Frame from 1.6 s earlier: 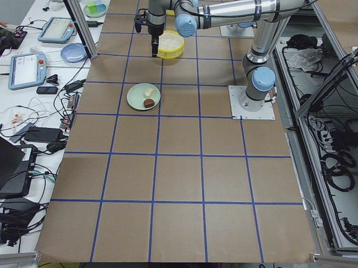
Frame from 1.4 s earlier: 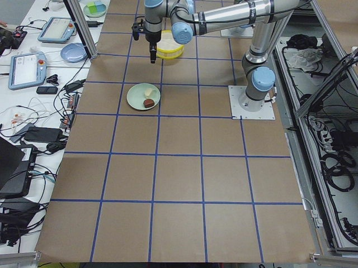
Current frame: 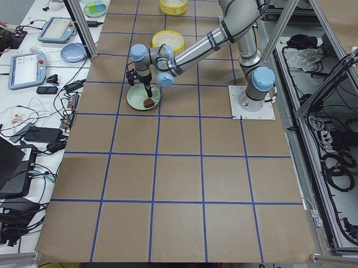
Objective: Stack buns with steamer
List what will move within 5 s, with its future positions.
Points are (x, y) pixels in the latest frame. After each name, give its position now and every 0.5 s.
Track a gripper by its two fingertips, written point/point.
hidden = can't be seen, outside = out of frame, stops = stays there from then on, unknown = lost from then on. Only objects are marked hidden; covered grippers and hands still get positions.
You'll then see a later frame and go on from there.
white bun: (148, 92) (148, 92) (148, 81) (150, 63) (160, 46) (166, 40) (166, 43) hidden hidden hidden hidden
yellow steamer basket: (173, 4) (173, 4) (173, 4) (173, 4) hidden hidden (167, 2) (167, 10) (167, 21) (167, 30) (168, 33)
robot's left gripper: (151, 97)/(148, 86) (151, 97)/(148, 89) (147, 90)/(146, 88) (151, 61)/(150, 59) (163, 37)/(162, 36) (168, 41)/(167, 38) (168, 46)/(164, 37) (160, 50)/(157, 41) (146, 75)/(143, 64) (144, 98)/(141, 86) (145, 102)/(142, 91)
robot's right gripper: outside outside outside outside outside outside outside outside (166, 11)/(166, 10) (168, 22)/(168, 22) (168, 25)/(168, 24)

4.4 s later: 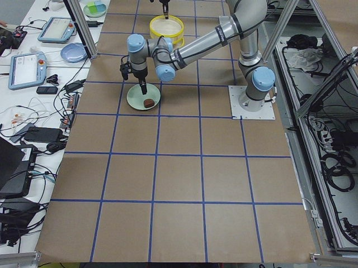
brown bun: (149, 103) (149, 103) (149, 103) (149, 101) (147, 100) (147, 91) (146, 79) (150, 62) (158, 42) (161, 40) (163, 39)
yellow steamer basket: (167, 29) (168, 33) (168, 35) stops
robot's left gripper: (145, 95)/(142, 83) (144, 102)/(141, 90) (147, 104)/(144, 93) (147, 103)/(145, 97) (145, 101)/(144, 99) (141, 97)/(141, 95) (142, 87)/(142, 85) (146, 61)/(146, 60) (156, 43)/(156, 42) (163, 33)/(162, 32) (164, 34)/(163, 31)
robot's right gripper: (168, 21)/(168, 20) (168, 25)/(168, 24) (168, 26)/(168, 26) (168, 28)/(168, 27) (167, 28)/(167, 27) (167, 27)/(167, 27) (167, 28)/(167, 22) (163, 10)/(164, 1) outside outside outside

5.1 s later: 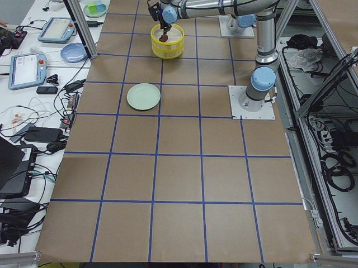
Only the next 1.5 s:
robot's left gripper: (165, 35)/(162, 31) (164, 38)/(158, 28) (155, 44)/(152, 33) (158, 43)/(156, 31)

